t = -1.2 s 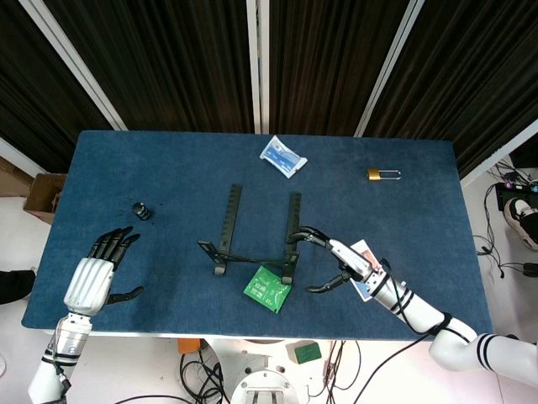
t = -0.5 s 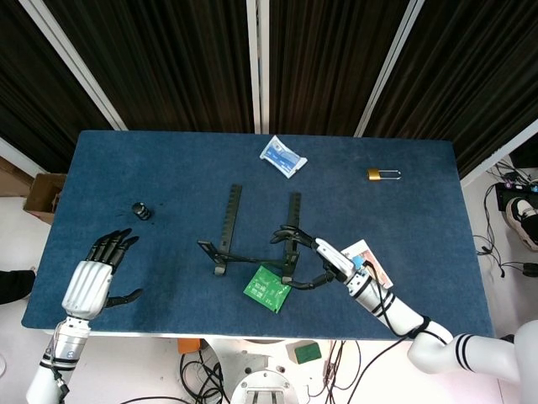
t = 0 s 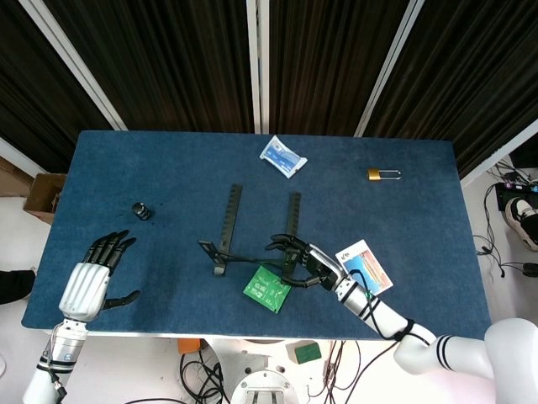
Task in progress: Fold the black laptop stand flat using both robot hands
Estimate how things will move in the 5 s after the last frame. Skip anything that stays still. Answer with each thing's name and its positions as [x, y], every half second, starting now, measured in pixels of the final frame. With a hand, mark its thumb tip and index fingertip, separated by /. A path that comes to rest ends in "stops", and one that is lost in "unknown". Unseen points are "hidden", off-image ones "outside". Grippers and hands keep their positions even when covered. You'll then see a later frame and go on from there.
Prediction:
left robot hand: [139, 292]/[136, 239] [144, 291]/[142, 238] [147, 291]/[146, 238] [148, 289]/[149, 236] [156, 281]/[161, 229] [191, 249]/[210, 202] [214, 221]/[235, 178] [215, 210]/[231, 167] [219, 211]/[234, 169] [223, 214]/[238, 173] [230, 219]/[249, 179]
right robot hand: [281, 279]/[265, 248] [282, 279]/[266, 253] [279, 278]/[264, 243] [294, 246]/[297, 207] [311, 221]/[326, 182] [315, 250]/[312, 219] [308, 267]/[303, 253] [307, 259]/[298, 243] [301, 255]/[292, 237] [296, 253]/[287, 236] [292, 253]/[281, 236]

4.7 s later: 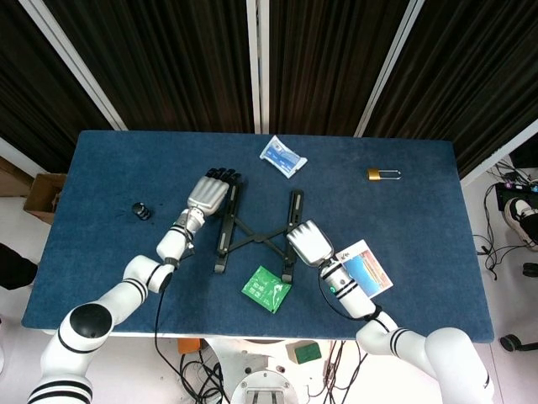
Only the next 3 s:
green packet: [266, 290] [263, 295] [262, 299] stops
left robot hand: [224, 215]/[240, 175] [234, 222]/[253, 183] [238, 226]/[258, 188] [227, 220]/[242, 174] [199, 219]/[209, 169] [183, 219]/[190, 167] [174, 219]/[180, 167]
right robot hand: [295, 252]/[286, 235] [289, 253]/[278, 236] [280, 253]/[269, 236] [269, 258]/[256, 236] [252, 256]/[239, 235] [245, 254]/[233, 235] [248, 251]/[233, 229]

